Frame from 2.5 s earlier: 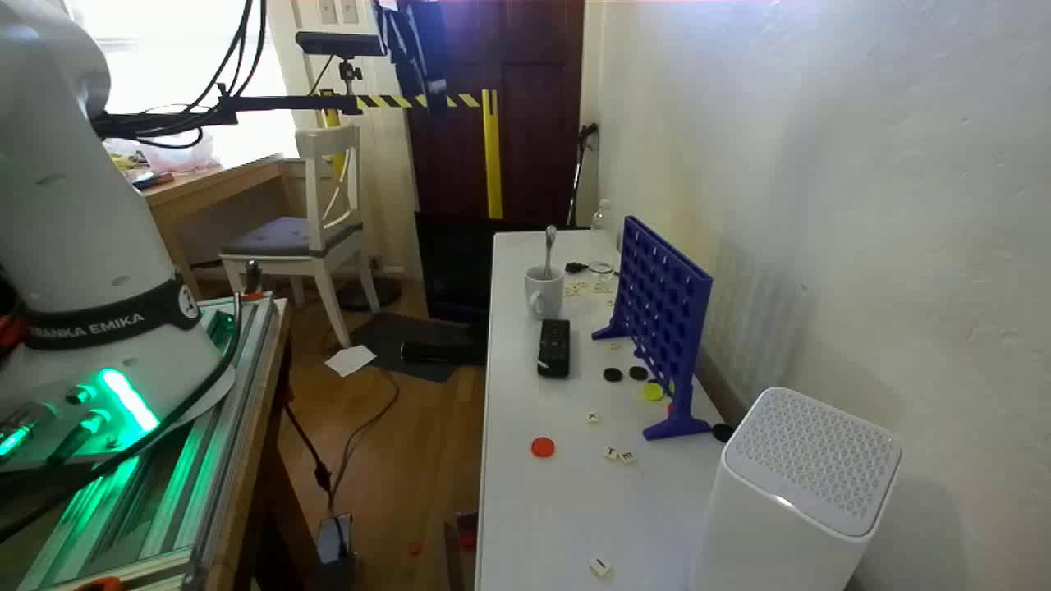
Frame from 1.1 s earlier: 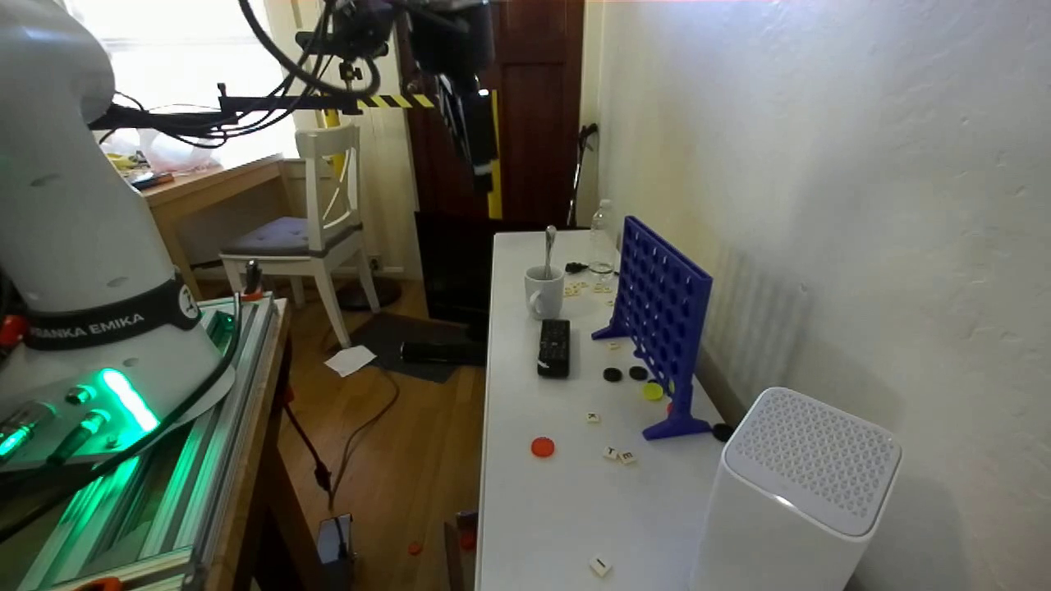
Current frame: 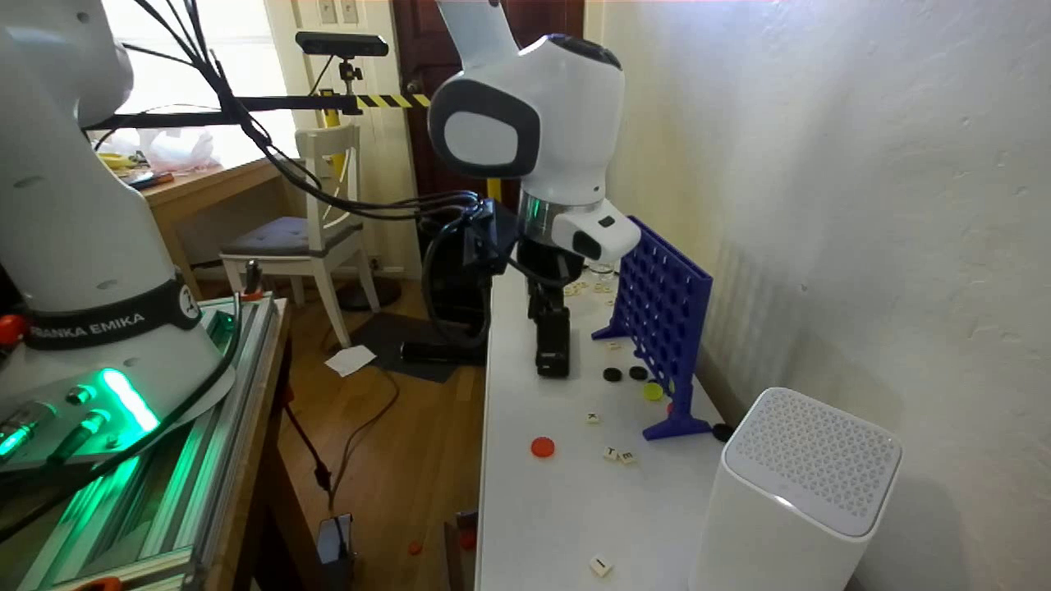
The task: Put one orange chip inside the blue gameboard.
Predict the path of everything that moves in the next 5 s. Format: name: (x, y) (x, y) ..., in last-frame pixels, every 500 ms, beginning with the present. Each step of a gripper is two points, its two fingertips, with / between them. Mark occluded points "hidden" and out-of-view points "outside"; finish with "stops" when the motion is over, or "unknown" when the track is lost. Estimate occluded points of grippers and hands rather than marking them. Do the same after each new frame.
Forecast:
orange chip: (542, 447) (542, 447) (542, 447) (542, 447) (542, 447) (542, 447) (542, 447) (542, 448) (556, 437) (582, 415) (608, 394)
gripper: (544, 364)/(537, 321) (546, 387)/(539, 343) (543, 406)/(541, 360) (540, 437)/(543, 391) (540, 450)/(547, 406) (543, 461)/(553, 417) (546, 457)/(554, 418) (545, 457)/(552, 425) (543, 460)/(549, 434) (548, 457)/(552, 440) (609, 409)/(610, 393)

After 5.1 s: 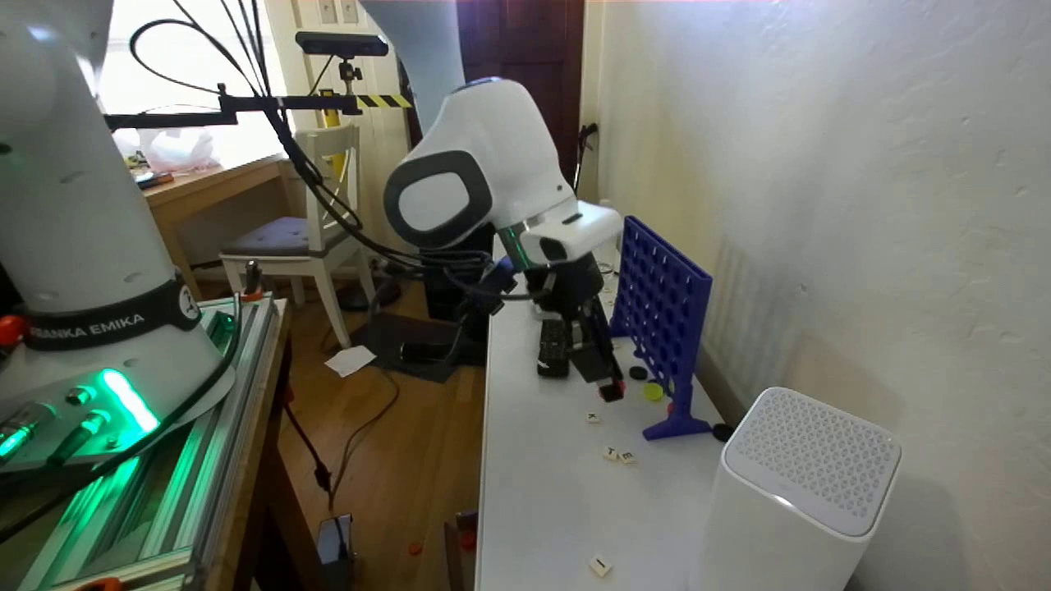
orange chip: (611, 391) (625, 283) (634, 203) (646, 173) (670, 133) (673, 142) (669, 154) (669, 166) (672, 182) (671, 198) (667, 215)
gripper: (616, 396)/(616, 380) (633, 272)/(630, 268) (646, 196)/(639, 202) (661, 156)/(652, 164) (687, 121)/(675, 127) (685, 124)/(673, 129) (674, 153)/(663, 154) (680, 159)/(668, 158) (674, 195)/(664, 191) (680, 192)/(670, 188) (675, 213)/(666, 208)

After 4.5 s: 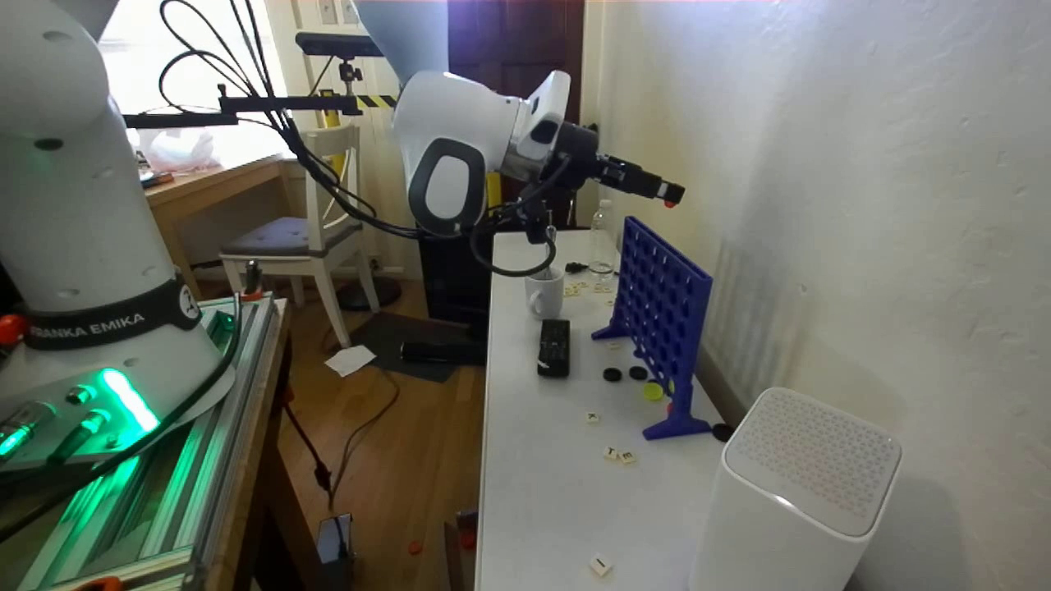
orange chip: (670, 199) (667, 215) (668, 217) (661, 224) (660, 228) (660, 231) (668, 228) (674, 230) stops
gripper: (679, 194)/(669, 190) (675, 213)/(666, 208) (676, 214)/(667, 208) (670, 223)/(660, 217) (667, 230)/(658, 223) (665, 234)/(656, 227) (678, 227)/(668, 219) (683, 228)/(673, 221) (683, 237)/(673, 228) stops

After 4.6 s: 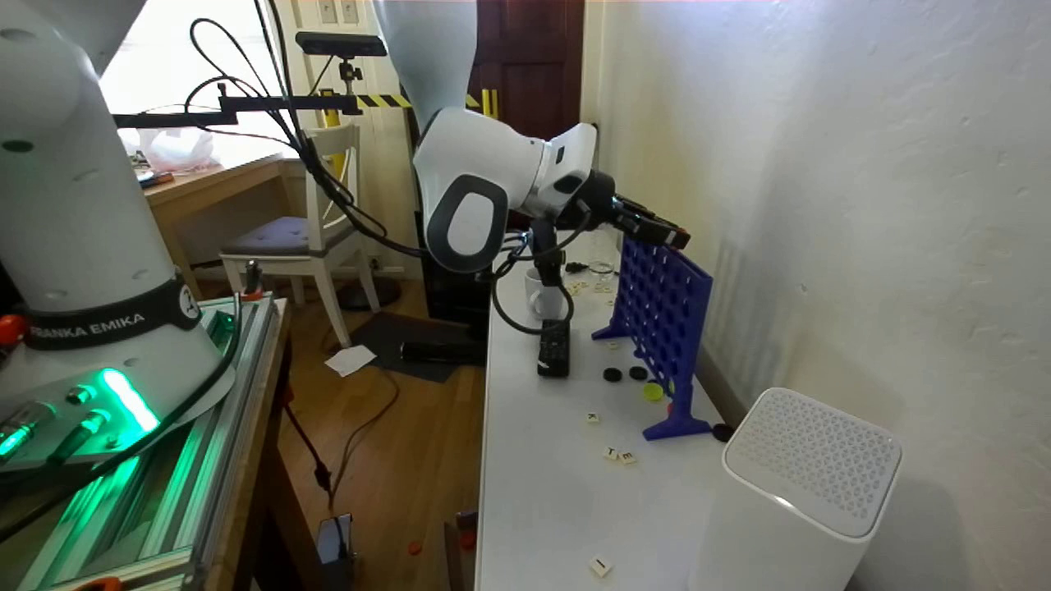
orange chip: (675, 238) (677, 237) (678, 237) (680, 236) (681, 235) (679, 235) (681, 228) (666, 214) (651, 199) (648, 202) (650, 210)
gripper: (683, 240)/(673, 231) (684, 243)/(673, 234) (684, 242)/(674, 234) (688, 238)/(678, 229) (689, 237)/(679, 228) (685, 240)/(675, 231) (694, 227)/(683, 219) (686, 190)/(674, 186) (654, 190)/(645, 186) (656, 197)/(647, 192) (660, 210)/(651, 203)

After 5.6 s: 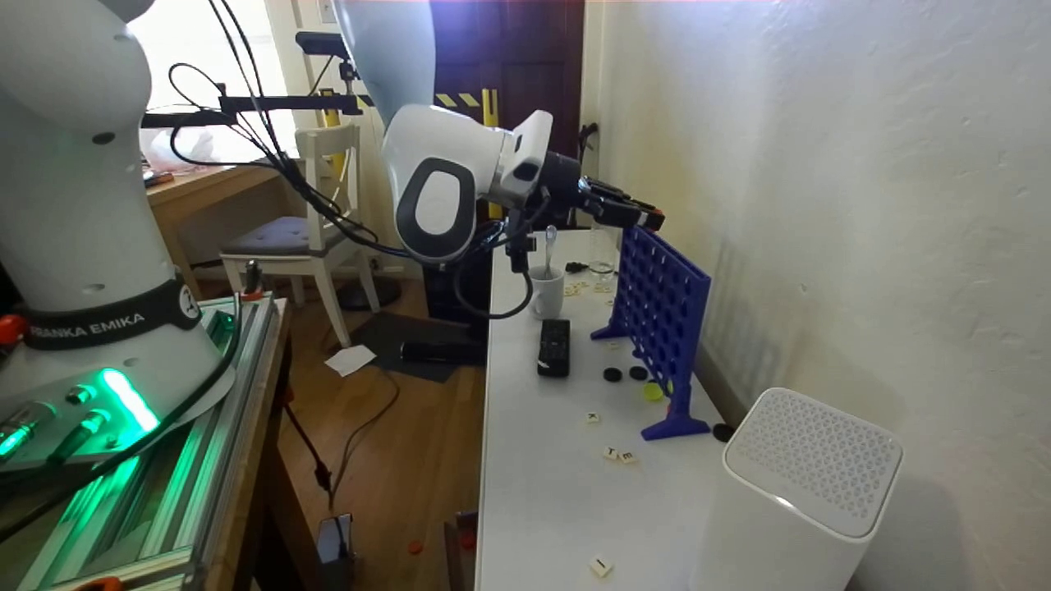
orange chip: (652, 220) (652, 223) (662, 224) (669, 225) (668, 229) (667, 234) stops
gripper: (658, 222)/(651, 214) (659, 223)/(651, 215) (669, 235)/(661, 227) (676, 226)/(668, 218) (675, 232)/(667, 224) (674, 238)/(666, 230) stops

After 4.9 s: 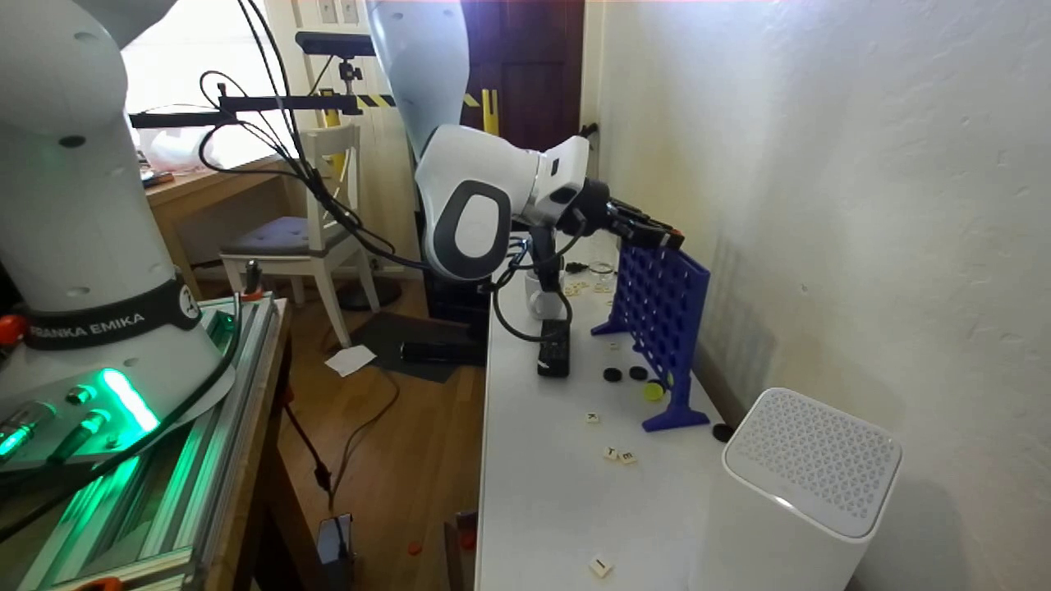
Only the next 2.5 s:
gripper: (677, 242)/(667, 233) (671, 242)/(650, 224) (666, 247)/(642, 225) (667, 253)/(644, 231) (660, 232)/(644, 211) (561, 217)/(570, 199)

